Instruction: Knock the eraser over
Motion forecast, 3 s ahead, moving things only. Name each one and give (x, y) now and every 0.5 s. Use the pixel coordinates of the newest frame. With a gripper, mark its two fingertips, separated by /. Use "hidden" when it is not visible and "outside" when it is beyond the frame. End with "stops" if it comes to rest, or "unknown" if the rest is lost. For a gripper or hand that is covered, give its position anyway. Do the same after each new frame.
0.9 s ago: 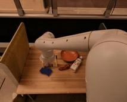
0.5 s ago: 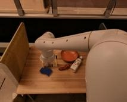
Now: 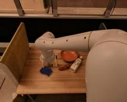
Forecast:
robot's right gripper: (44, 67)/(57, 66) (44, 67)/(57, 66) (44, 67)/(57, 66) (48, 68)/(53, 67) (51, 66)/(52, 66) (53, 63)/(54, 62) (55, 60)/(55, 59)

